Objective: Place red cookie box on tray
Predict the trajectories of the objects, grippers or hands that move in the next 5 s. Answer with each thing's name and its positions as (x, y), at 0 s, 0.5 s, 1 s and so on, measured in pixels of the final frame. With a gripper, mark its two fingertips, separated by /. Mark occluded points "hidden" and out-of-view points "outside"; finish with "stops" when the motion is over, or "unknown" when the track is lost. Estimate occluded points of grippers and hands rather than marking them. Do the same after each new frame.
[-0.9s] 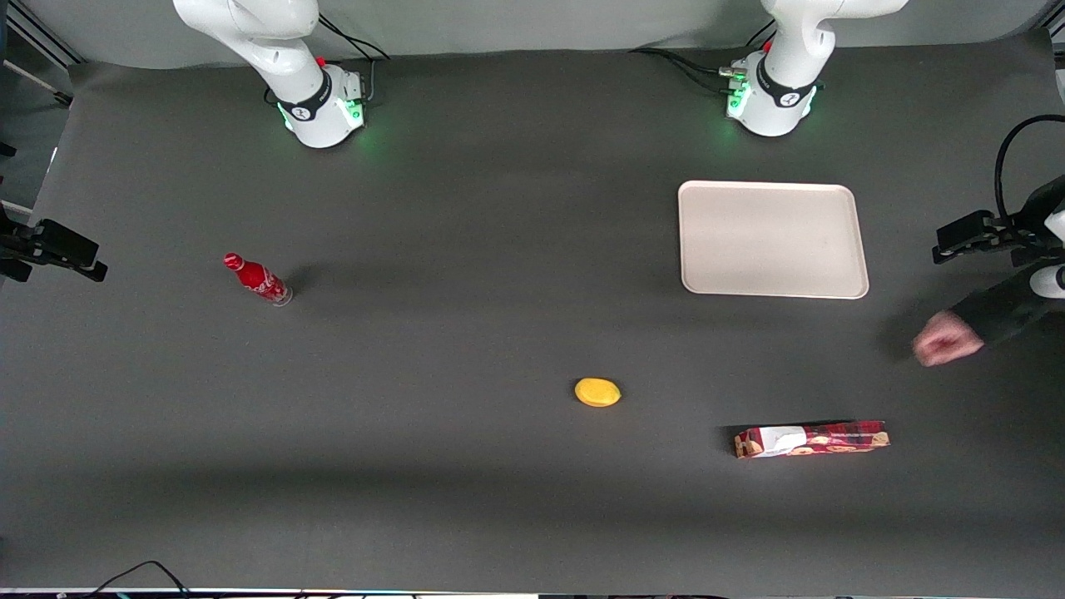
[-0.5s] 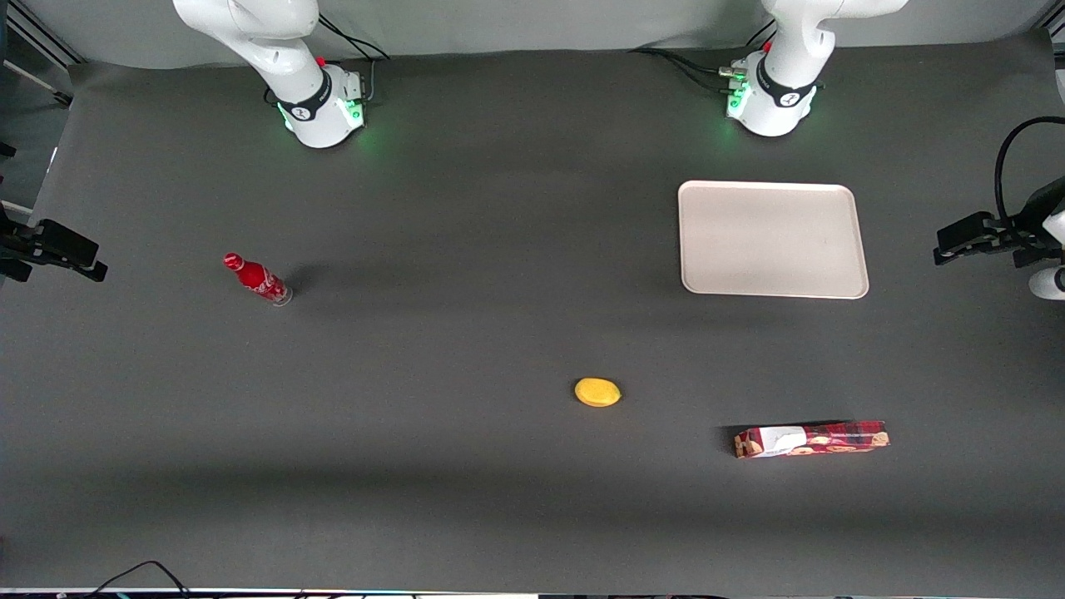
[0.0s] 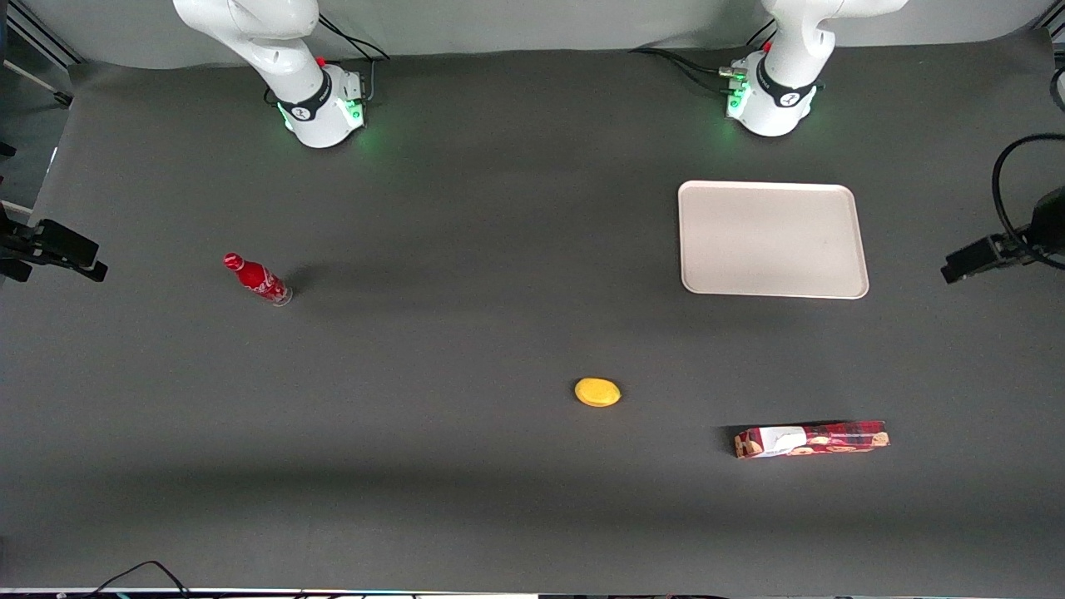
red cookie box: (810, 439) (810, 439) (810, 439) (810, 439) (821, 431) (856, 405) (891, 378) (930, 291) (902, 236) (867, 226) (855, 227)
gripper: (945, 279)/(1014, 261) (915, 404)/(943, 353) (876, 471)/(885, 418) (831, 467)/(839, 419) (810, 451)/(817, 413) (817, 440)/(818, 434) (870, 411)/(872, 406) (942, 287)/(949, 284) (903, 239)/(908, 238) (855, 230)/(860, 230) (849, 233)/(868, 231)

